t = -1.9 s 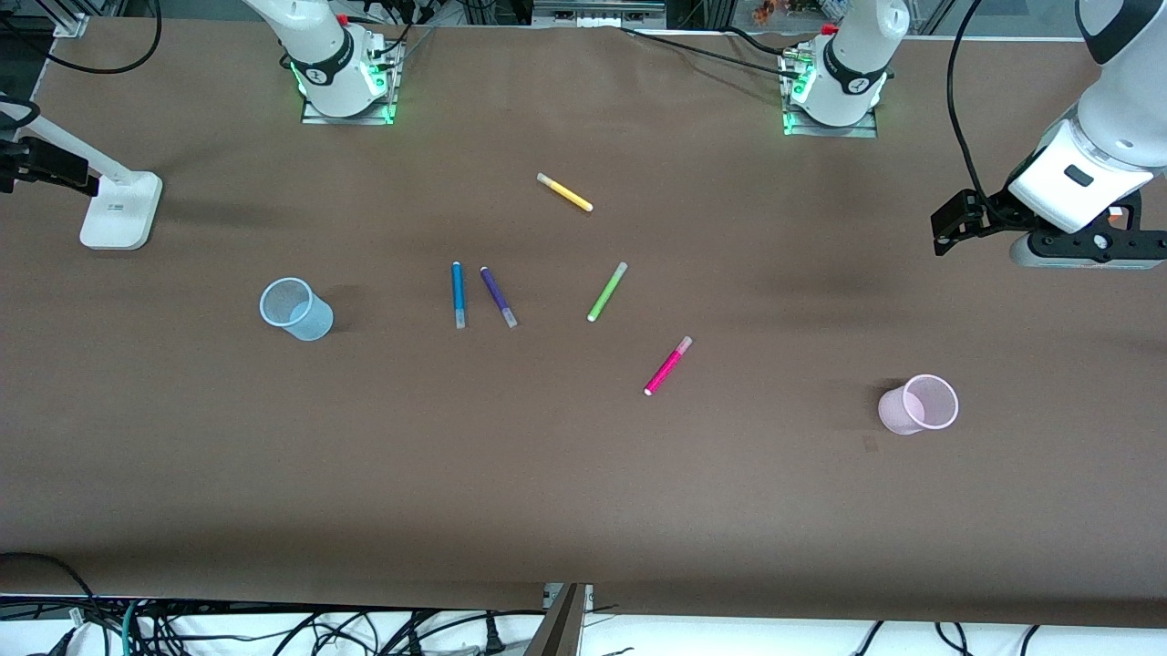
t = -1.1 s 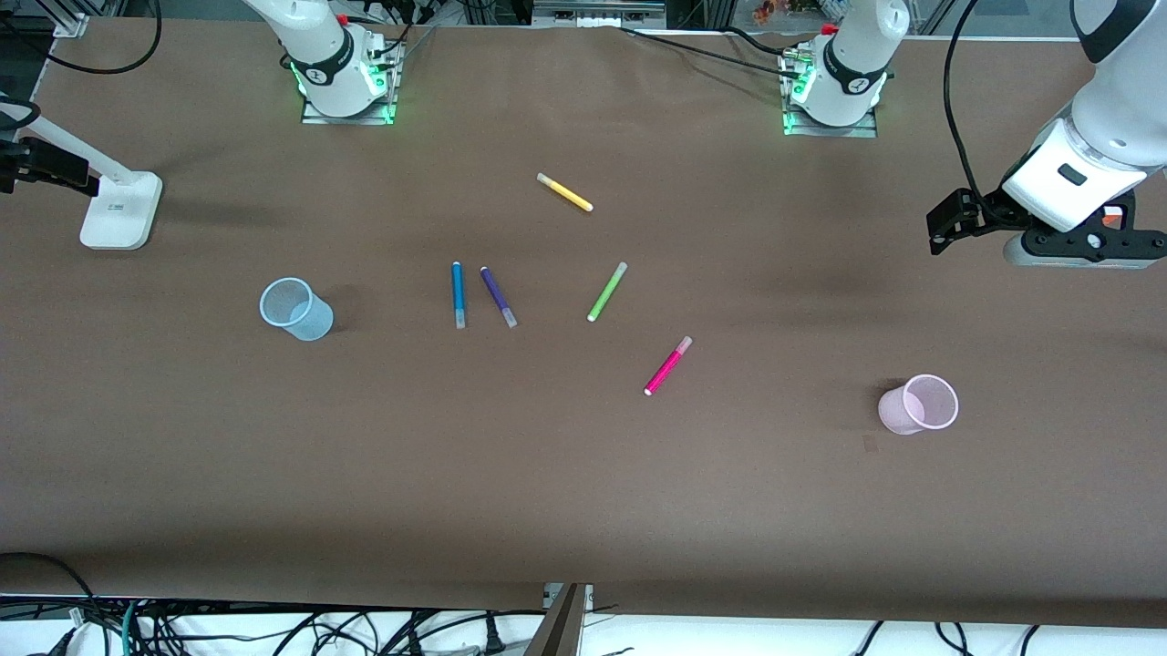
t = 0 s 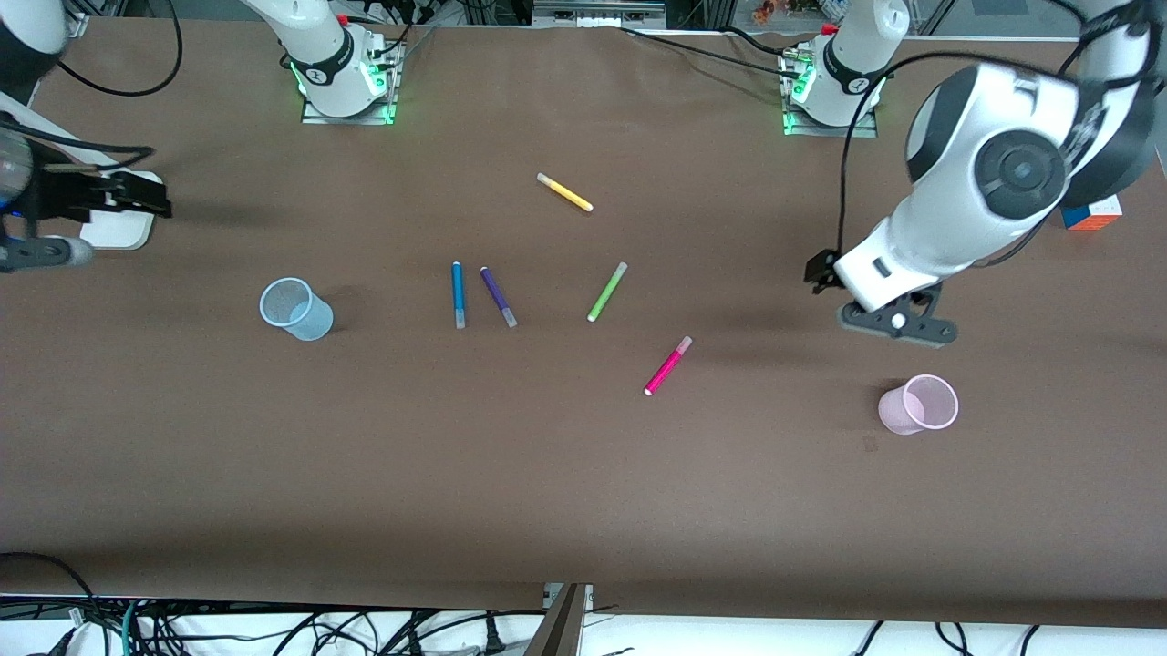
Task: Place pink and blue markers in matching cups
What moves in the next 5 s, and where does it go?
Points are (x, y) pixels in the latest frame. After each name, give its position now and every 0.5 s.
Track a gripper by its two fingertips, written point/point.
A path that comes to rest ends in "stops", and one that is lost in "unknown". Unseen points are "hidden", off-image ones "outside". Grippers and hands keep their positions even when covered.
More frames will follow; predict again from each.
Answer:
blue marker: (458, 293) (458, 293) (458, 293) (458, 293) (458, 293) hidden hidden hidden hidden hidden (275, 287)
pink marker: (667, 366) (667, 366) (667, 366) (667, 366) (667, 366) (675, 373) (715, 380) (772, 385) (871, 392) (950, 392) (983, 390)
robot's left gripper: (814, 290)/(877, 302) (743, 340)/(797, 352) (688, 340)/(735, 355) (658, 341)/(703, 354) (656, 345)/(699, 356) (675, 357)/(689, 360) (697, 354)/(708, 357) (773, 362)/(785, 367) (868, 362)/(879, 371) (939, 372)/(948, 384) (997, 383)/(1003, 398)
robot's right gripper: (94, 216)/(168, 212) (213, 280)/(277, 267) (302, 321)/(357, 309) (386, 310)/(438, 306) (409, 312)/(457, 311) (429, 312)/(475, 312) (446, 315)/(462, 315) (450, 323)/(458, 323) (374, 312)/(383, 308) (305, 298)/(311, 290) (288, 290)/(290, 280)

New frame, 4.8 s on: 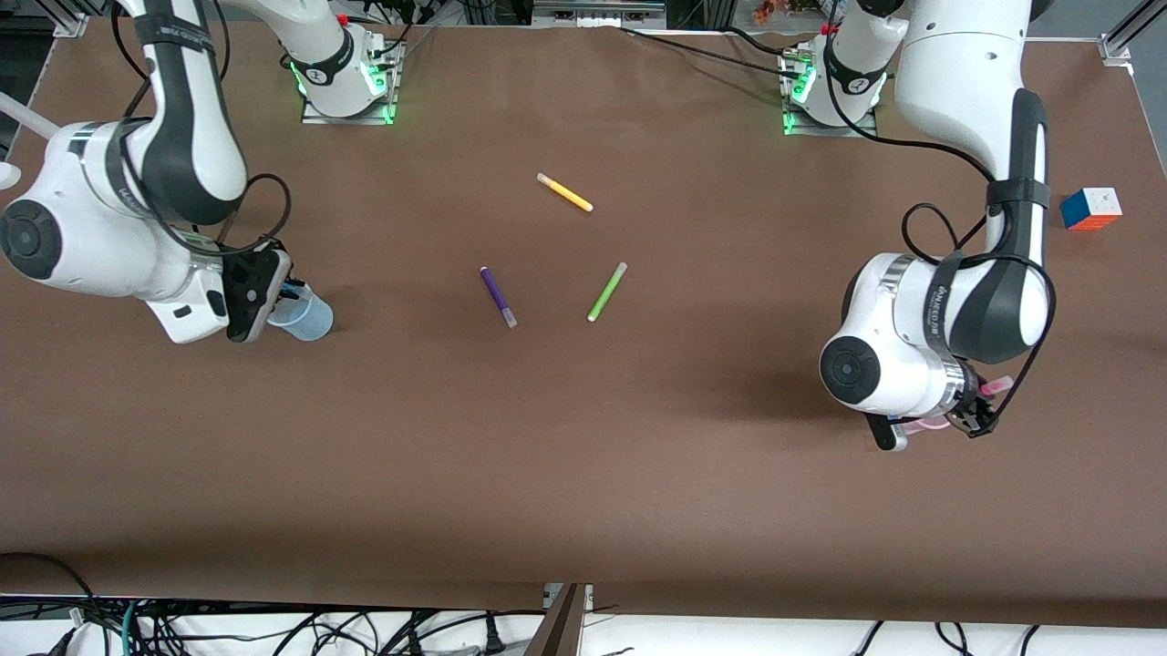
pink marker: (979, 392) (986, 388) (979, 383) (973, 389) (952, 409) (935, 409) (929, 405) stops
robot's left gripper: (981, 381)/(988, 395) (990, 376)/(995, 390) (981, 370)/(986, 384) (976, 376)/(981, 390) (971, 370)/(983, 397) (952, 355)/(981, 405) (913, 344)/(969, 377) (882, 345)/(945, 363) (944, 327)/(1021, 344) (1009, 272)/(1085, 281) (994, 253)/(1069, 260)
robot's right gripper: (293, 294)/(297, 285) (282, 289)/(283, 279) (298, 283)/(297, 274) (300, 284)/(299, 275) (303, 285)/(301, 276) (302, 284)/(301, 275) (300, 283)/(298, 273) (289, 308)/(286, 262) (263, 326)/(274, 274) (237, 316)/(272, 281) (247, 292)/(299, 281)

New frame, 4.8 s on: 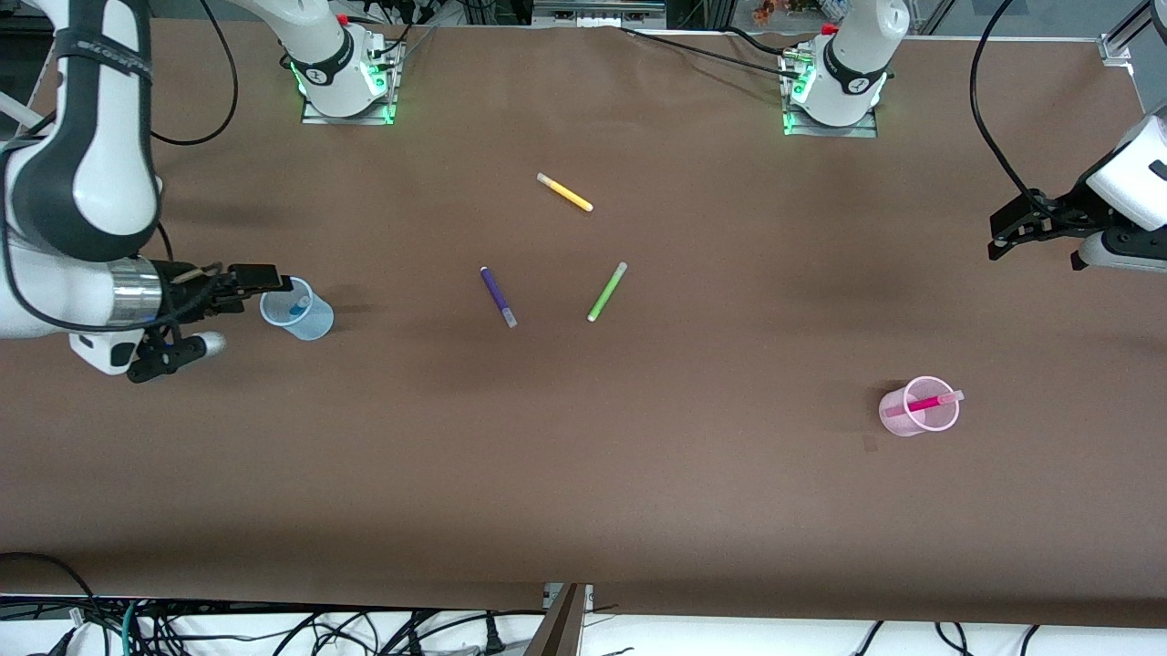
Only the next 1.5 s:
robot's right gripper: (242, 304)/(288, 284) (215, 263)/(275, 260) (97, 206)/(169, 209) (64, 172)/(141, 177)

